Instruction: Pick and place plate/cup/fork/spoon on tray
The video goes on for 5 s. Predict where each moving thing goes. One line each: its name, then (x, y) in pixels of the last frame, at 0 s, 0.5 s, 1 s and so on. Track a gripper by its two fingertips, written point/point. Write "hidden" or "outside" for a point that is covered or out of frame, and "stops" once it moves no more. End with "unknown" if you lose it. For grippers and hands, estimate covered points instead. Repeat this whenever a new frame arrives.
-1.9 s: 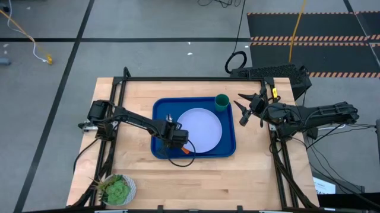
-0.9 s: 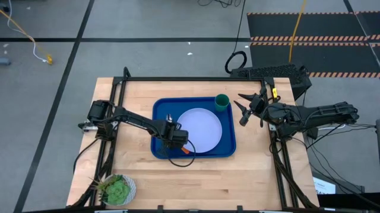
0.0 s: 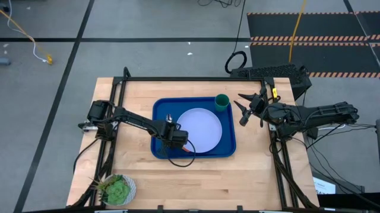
fork with orange handle: (176, 142) (176, 142) (174, 142) (177, 144) (185, 150) (188, 163) (182, 157) (169, 141) (155, 137) (158, 136) (159, 134)
robot's left gripper: (172, 142)/(172, 142) (172, 141)/(171, 142) (170, 142)/(170, 142) (174, 143)/(174, 143) (179, 147)/(179, 148) (186, 156)/(186, 156) (178, 153)/(178, 153) (165, 139)/(165, 139) (153, 134)/(153, 134) (160, 134)/(159, 134) (159, 131)/(158, 131)

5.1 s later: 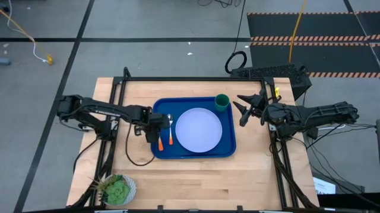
robot's left gripper: (159, 131)/(158, 131) (160, 130)/(160, 130) (161, 129)/(160, 129) (162, 129)/(161, 129) (163, 130)/(162, 130) (164, 128)/(164, 128) (166, 123)/(165, 123) (176, 111)/(177, 112) (189, 104)/(189, 104) (188, 98)/(188, 99) (184, 91)/(185, 94)
robot's right gripper: (234, 101)/(237, 96) (234, 101)/(237, 95) (234, 101)/(237, 95) (234, 101)/(237, 95) (234, 101)/(237, 96) (234, 102)/(237, 96) (234, 102)/(237, 96) (231, 102)/(235, 97) (230, 101)/(234, 95) (226, 99)/(230, 94) (224, 99)/(228, 93)

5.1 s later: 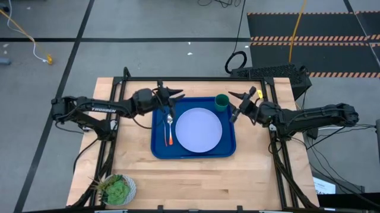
fork with orange handle: (165, 130) (165, 130) (165, 130) (165, 130) (165, 130) (165, 130) (165, 129) (162, 128) (160, 128) (160, 128) (157, 126)
robot's left gripper: (184, 90)/(185, 94) (181, 89)/(184, 94) (168, 89)/(173, 92) (166, 93)/(171, 96) (165, 102)/(170, 104) (160, 109)/(164, 111) (161, 116)/(164, 118) (161, 118)/(164, 120) (161, 117)/(164, 119) (161, 117)/(164, 119) (162, 116)/(163, 116)

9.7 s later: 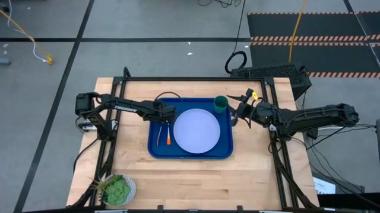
robot's left gripper: (160, 116)/(163, 118) (158, 116)/(159, 117) (158, 117)/(159, 117) (163, 116)/(163, 116) (168, 117)/(168, 117) (168, 115)/(168, 115) (161, 117)/(161, 117) (157, 120)/(158, 120) (155, 120)/(158, 120) stops

